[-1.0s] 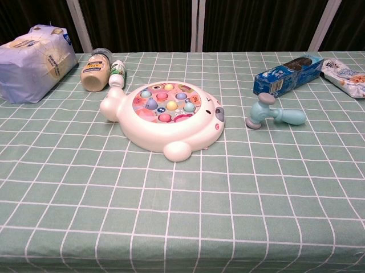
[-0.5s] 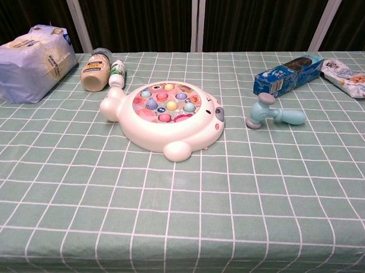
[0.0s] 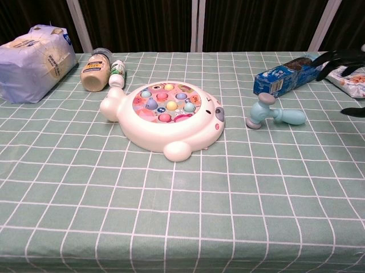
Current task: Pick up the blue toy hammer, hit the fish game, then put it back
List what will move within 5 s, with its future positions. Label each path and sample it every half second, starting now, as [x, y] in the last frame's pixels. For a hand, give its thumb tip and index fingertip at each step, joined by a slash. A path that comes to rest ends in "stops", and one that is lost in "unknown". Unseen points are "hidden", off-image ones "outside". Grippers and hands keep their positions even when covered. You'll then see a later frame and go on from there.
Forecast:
blue toy hammer: [274, 113] [274, 113] [274, 113] [274, 112] [274, 112] [270, 110] [270, 88] [235, 76] [208, 87] [198, 81] [207, 67]
five-fingered robot hand: [340, 111]/[311, 65] [287, 119]/[267, 91] [272, 119]/[260, 99] [274, 117]/[269, 105] [271, 116]/[268, 106] [267, 114]/[265, 104] [266, 93]/[262, 81] [228, 81]/[223, 69] [203, 91]/[193, 79] [193, 85]/[184, 73] [201, 72]/[193, 60]

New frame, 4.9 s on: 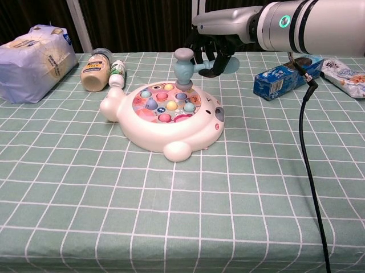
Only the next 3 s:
blue toy hammer: [204, 68] [217, 64] [240, 73] [265, 95] [267, 107] stops
five-fingered robot hand: [198, 72]/[190, 60] [211, 69]/[204, 57] [235, 78]/[230, 66] [261, 99]/[258, 87] [265, 113]/[261, 99] [266, 116]/[257, 94] [295, 95]/[275, 65]

